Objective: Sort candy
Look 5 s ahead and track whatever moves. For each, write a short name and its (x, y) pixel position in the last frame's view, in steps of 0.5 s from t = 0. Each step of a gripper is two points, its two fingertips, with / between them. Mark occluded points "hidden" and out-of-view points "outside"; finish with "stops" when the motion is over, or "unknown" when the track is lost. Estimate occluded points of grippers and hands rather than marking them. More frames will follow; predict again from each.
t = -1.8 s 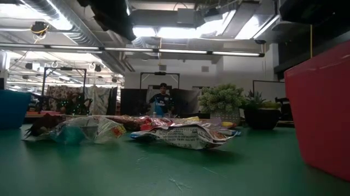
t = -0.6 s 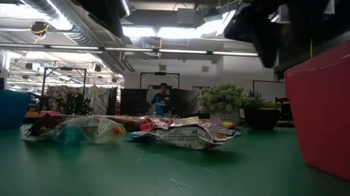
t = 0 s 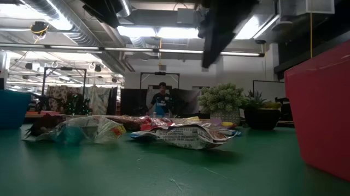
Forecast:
silver printed candy packet: (186, 136) (186, 136) (186, 136) (187, 136) (190, 136) (195, 135) (195, 133) (192, 115) (186, 58) (189, 9) (178, 12)
robot's left gripper: (116, 24)/(107, 13) (115, 25)/(106, 15) (115, 26)/(106, 16) (115, 26)/(106, 16) (116, 25)/(106, 16) (120, 28)/(111, 20) (122, 30)/(114, 22) (116, 22)/(106, 14) (96, 4)/outside (102, 5)/outside (136, 12)/(128, 10)
robot's right gripper: (206, 39)/(202, 54) (171, 54)/(182, 72) (169, 74)/(183, 88) (165, 90)/(179, 102) (155, 110)/(168, 122) (162, 119)/(172, 127) (167, 122)/(171, 126) (160, 96)/(164, 102) (155, 37)/(158, 45) outside/(170, 6) outside/(155, 2)

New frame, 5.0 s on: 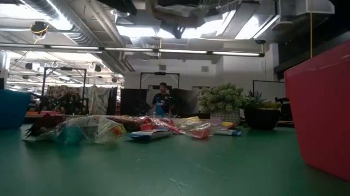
silver printed candy packet: (178, 12) (167, 11) (157, 7) (152, 3) (151, 3) (151, 3) (109, 15) (40, 37) hidden hidden hidden
robot's left gripper: (136, 12)/(128, 10) (142, 4)/(136, 3) outside outside outside outside (137, 4)/(133, 4) (45, 37)/(36, 30) outside outside outside
robot's right gripper: outside/(155, 2) outside/(140, 4) outside outside outside outside outside/(153, 7) (188, 18)/(184, 32) (198, 47)/(193, 59) (183, 49)/(174, 59) (173, 63)/(160, 66)

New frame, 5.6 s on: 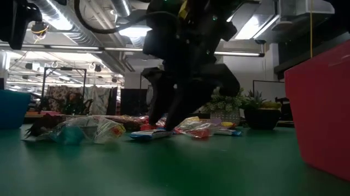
white and blue Hershey's bar: (151, 134) (144, 132) (141, 129) (140, 127) (183, 108) (230, 96) (275, 81) (307, 37) hidden hidden hidden
robot's left gripper: (15, 49)/(5, 41) (20, 48)/(10, 40) (27, 49)/(19, 41) (29, 48)/(20, 40) (59, 40)/(55, 29) (70, 33)/(64, 19) (76, 32)/(71, 18) (80, 31)/(73, 19) (85, 26)/(78, 11) (89, 17)/outside (86, 63)/(90, 53)
robot's right gripper: (161, 116)/(148, 112) (157, 122)/(143, 116) (163, 131)/(149, 126) (158, 126)/(157, 125) (199, 87)/(197, 88) (244, 71)/(239, 73) (311, 52)/(303, 56) outside outside outside outside

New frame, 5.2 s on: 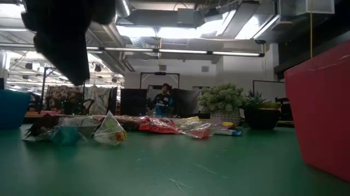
brown candy bar: (57, 125) (57, 125) (52, 125) (48, 125) (52, 95) (55, 41) (24, 22) (2, 39) hidden hidden hidden
robot's left gripper: (81, 87)/(85, 82) (80, 119)/(85, 123) (75, 130)/(79, 134) (72, 131)/(73, 134) (88, 109)/(89, 109) (70, 51)/(66, 51) (31, 26)/(23, 23) outside outside (4, 58)/outside (86, 24)/outside
robot's right gripper: outside outside outside outside outside/(261, 0) outside/(251, 10) outside/(256, 12) stops

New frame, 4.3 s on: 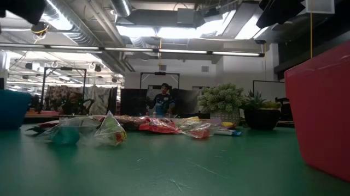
teal candy in clear wrapper: (66, 132) (66, 132) (67, 132) (68, 132) (70, 132) (71, 128) (70, 113) hidden hidden hidden hidden
robot's left gripper: outside (73, 20)/outside (88, 73)/(67, 68) (83, 119)/(56, 127) (82, 129)/(57, 134) (78, 131)/(66, 133) (77, 120)/(69, 120) (70, 6)/outside outside outside outside

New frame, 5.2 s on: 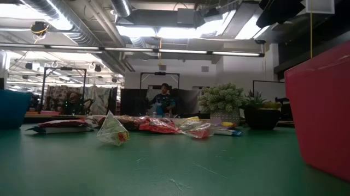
green candy in clear wrapper: (113, 131) (113, 131) (113, 131) (113, 131) (115, 131) (124, 130) (140, 127) (167, 52) hidden hidden hidden
robot's left gripper: outside (158, 18)/(153, 3) (145, 61)/(125, 56) (122, 99)/(95, 102) (131, 107)/(106, 111) (128, 134)/(105, 140) (128, 133)/(121, 135) (184, 59)/(180, 54) outside outside outside
robot's right gripper: outside/(256, 12) outside/(256, 12) outside/(256, 12) outside/(256, 12) outside/(256, 12) outside/(257, 13) outside/(256, 13) (260, 1)/(251, 14) (255, 8)/(248, 18) (255, 34)/(247, 41) (250, 35)/(244, 41)

